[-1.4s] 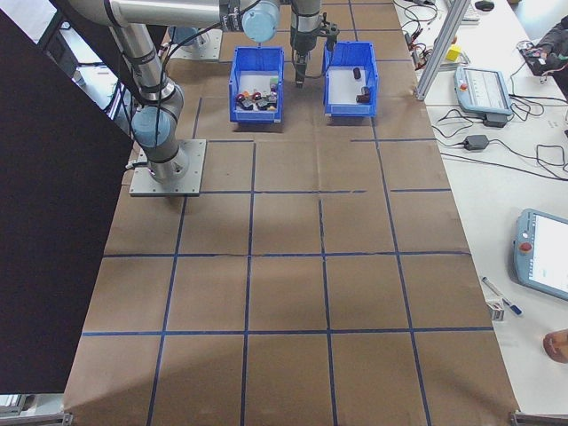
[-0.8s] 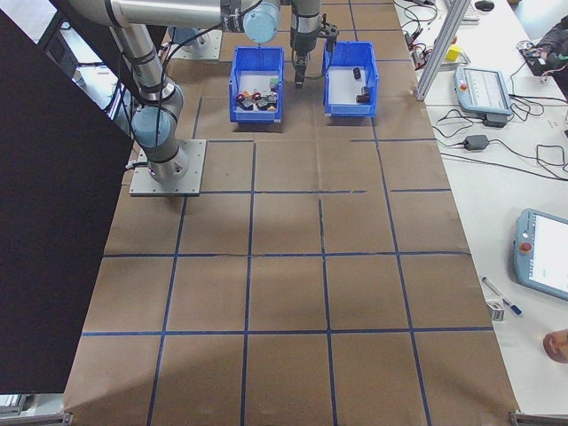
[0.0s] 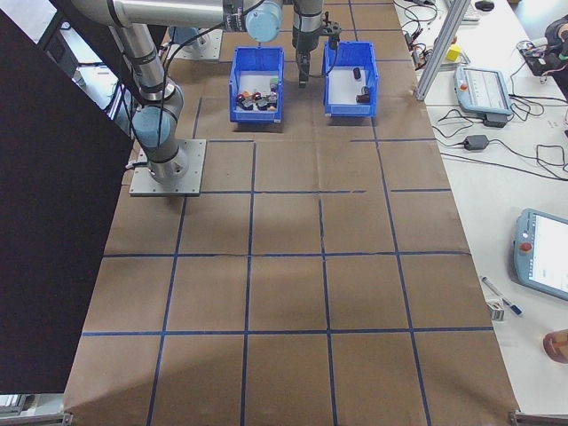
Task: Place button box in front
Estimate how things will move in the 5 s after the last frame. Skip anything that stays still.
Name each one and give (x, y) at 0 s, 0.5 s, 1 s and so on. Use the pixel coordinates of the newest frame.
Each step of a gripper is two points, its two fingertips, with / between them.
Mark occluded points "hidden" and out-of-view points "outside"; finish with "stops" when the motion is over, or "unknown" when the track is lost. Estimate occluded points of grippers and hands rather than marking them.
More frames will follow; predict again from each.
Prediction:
blue bin with colored buttons: (257, 84) (257, 84) (257, 84) (257, 84) (257, 84) (257, 84) (259, 82) (265, 71) (270, 61) (297, 50) (326, 43)
blue bin with dark parts: (351, 79) (351, 79) (351, 79) (351, 79) (351, 79) (351, 79) (353, 80) (365, 84) (376, 88) (371, 110) (361, 134)
robot's left gripper: outside outside (246, 8)/(262, 15) (229, 30)/(249, 34) (224, 51)/(244, 52) (224, 67)/(244, 67) (228, 80)/(228, 80) (235, 77)/(235, 77) (248, 51)/(248, 51) (271, 25)/(271, 25) (307, 35)/(307, 35)
robot's right gripper: (302, 69)/(302, 87) (308, 72)/(318, 90) (325, 65)/(345, 77) (329, 52)/(351, 58) (318, 47)/(340, 49) (314, 61)/(333, 63) (320, 69)/(324, 70) (328, 68)/(330, 68) (346, 72)/(348, 72) (350, 99)/(353, 99) (327, 121)/(329, 121)

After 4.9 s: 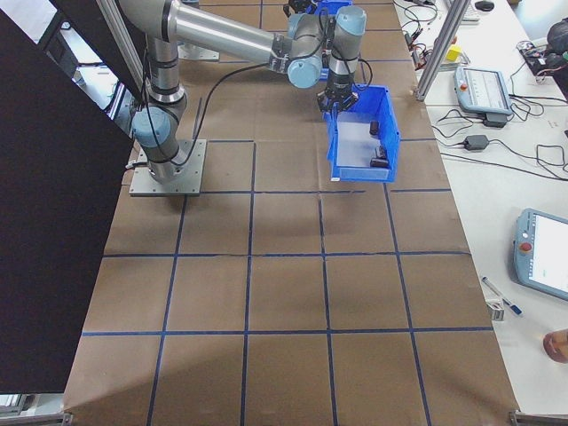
blue bin with colored buttons: (325, 41) (334, 55) (343, 70) (351, 84) stops
blue bin with dark parts: (363, 133) (351, 140) (339, 148) (327, 155) (315, 153) (304, 150) (293, 143) (283, 124) (275, 109) (269, 96) (267, 93)
robot's left gripper: (302, 32)/(302, 32) (324, 57)/(324, 57) (330, 68)/(331, 68) (323, 71)/(338, 71) (322, 62)/(339, 61) (304, 27)/(324, 31) outside outside outside outside outside
robot's right gripper: (332, 119)/(334, 119) (302, 137)/(304, 137) (296, 143)/(298, 143) (296, 141)/(298, 141) (293, 141)/(295, 141) (281, 136)/(284, 136) (263, 132)/(266, 132) (256, 113)/(259, 113) (251, 90)/(253, 90) (242, 82)/(247, 82) (234, 80)/(255, 80)

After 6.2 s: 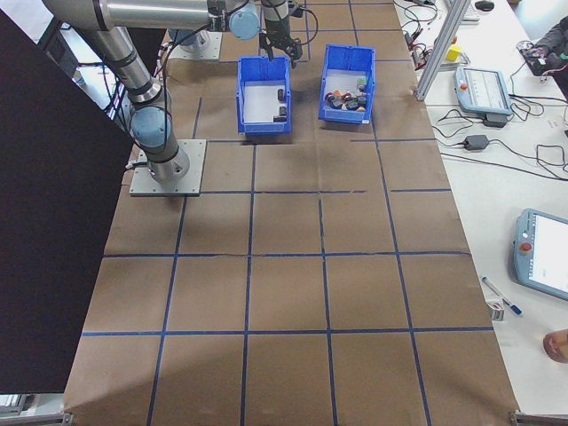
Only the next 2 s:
robot's right gripper: (271, 60)/(292, 67) (289, 64)/(299, 80) (293, 65)/(293, 84) stops

